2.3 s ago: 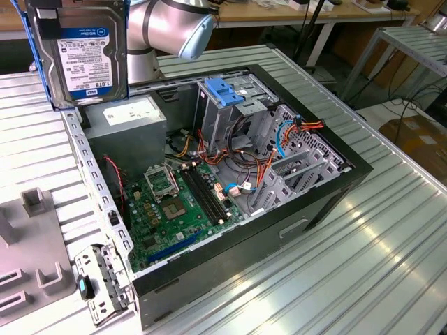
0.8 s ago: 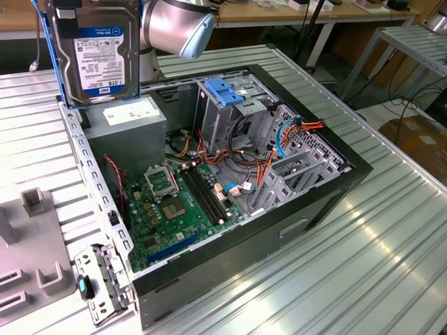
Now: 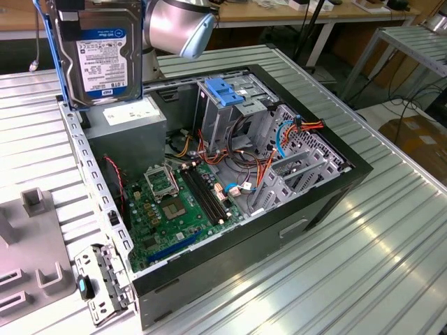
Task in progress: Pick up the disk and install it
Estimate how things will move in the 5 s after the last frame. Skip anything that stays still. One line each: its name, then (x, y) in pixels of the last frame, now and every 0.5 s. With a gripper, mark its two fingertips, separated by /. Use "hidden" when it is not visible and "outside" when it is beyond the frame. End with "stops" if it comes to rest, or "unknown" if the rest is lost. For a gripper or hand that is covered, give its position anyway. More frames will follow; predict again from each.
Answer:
hard disk in blue caddy: (98, 54) (102, 55) (107, 56) (111, 56) (115, 56) (120, 56) (126, 55) (132, 55) (138, 54) (143, 54) (145, 54)
gripper: (69, 30)/(75, 42) (72, 32)/(77, 44) (78, 33)/(84, 45) (83, 33)/(89, 45) (87, 33)/(93, 45) (93, 33)/(99, 45) (99, 33)/(105, 44) (105, 32)/(112, 44) (113, 32)/(119, 43) (120, 32)/(127, 43) (121, 32)/(128, 43)

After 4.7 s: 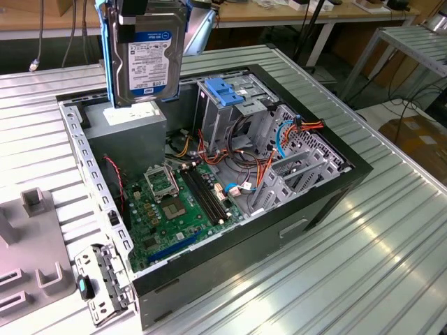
hard disk in blue caddy: (145, 54) (145, 54) (146, 55) (146, 56) (147, 56) (147, 57) (148, 59) (149, 60) (150, 61) stops
gripper: (121, 32)/(128, 43) (121, 32)/(128, 43) (121, 33)/(128, 44) (122, 34)/(129, 45) (122, 34)/(129, 46) (123, 35)/(130, 46) (124, 36)/(131, 48) (125, 38)/(132, 49) (125, 39)/(133, 50) stops

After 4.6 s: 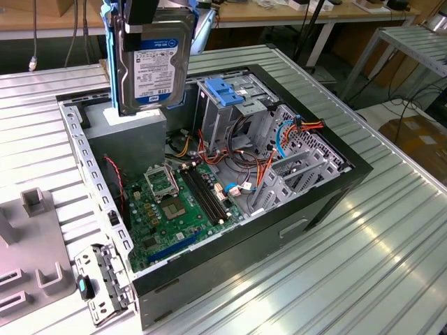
hard disk in blue caddy: (151, 62) (152, 63) (154, 65) (156, 67) (157, 69) (159, 71) (160, 73) (162, 74) (164, 78) (167, 82) (170, 85)
gripper: (126, 40)/(134, 52) (127, 41)/(135, 53) (128, 43)/(136, 55) (130, 45)/(138, 57) (132, 48)/(140, 60) (133, 50)/(141, 62) (135, 52)/(143, 65) (136, 54)/(144, 67) (138, 56)/(147, 70) (142, 61)/(151, 75) (144, 65)/(153, 78)

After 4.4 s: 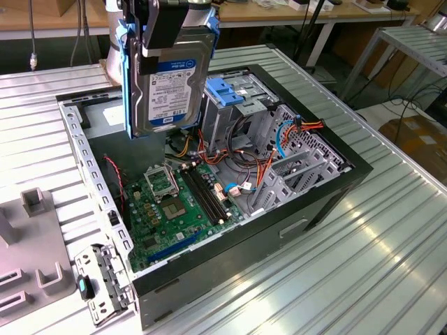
hard disk in blue caddy: (167, 82) (169, 84) (172, 87) (174, 89) (177, 92) (181, 92) (186, 91) (191, 90) (196, 89) (202, 88) (207, 87)
gripper: (142, 61)/(150, 75) (144, 64)/(153, 78) (148, 68)/(156, 82) (150, 70)/(159, 84) (152, 72)/(161, 86) (156, 72)/(166, 86) (162, 71)/(172, 85) (168, 70)/(178, 84) (175, 70)/(185, 83) (181, 69)/(191, 82) (187, 68)/(197, 81)

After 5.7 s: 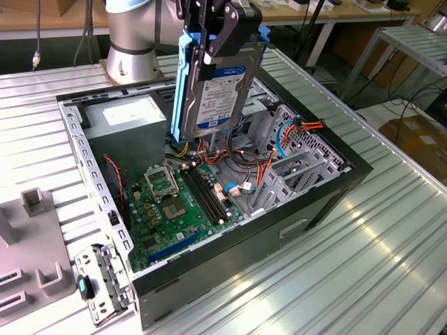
hard disk in blue caddy: (214, 86) (218, 88) (222, 91) (226, 95) (228, 97) (230, 99) (232, 101) (234, 103) (240, 104) (248, 106) (252, 106)
gripper: (194, 67)/(204, 80) (200, 68)/(211, 81) (204, 73)/(215, 86) (208, 76)/(219, 90) (210, 78)/(221, 92) (212, 79)/(223, 93) (212, 79)/(223, 93) (213, 81)/(225, 94) (222, 89)/(234, 104) (232, 90)/(244, 104) (238, 89)/(250, 103)

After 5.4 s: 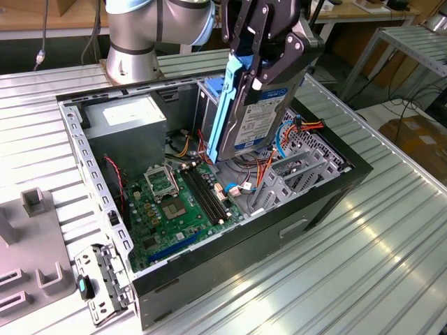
hard disk in blue caddy: (254, 105) (254, 105) (255, 106) (256, 107) (257, 108) (261, 111) (264, 113) (268, 113) (273, 113) (278, 112) (283, 111)
gripper: (238, 89)/(250, 103) (239, 89)/(251, 102) (239, 89)/(252, 103) (240, 89)/(252, 103) (241, 91)/(254, 105) (245, 95)/(257, 109) (249, 97)/(262, 111) (260, 95)/(273, 109) (267, 94)/(280, 108) (272, 94)/(285, 108) (274, 94)/(287, 108)

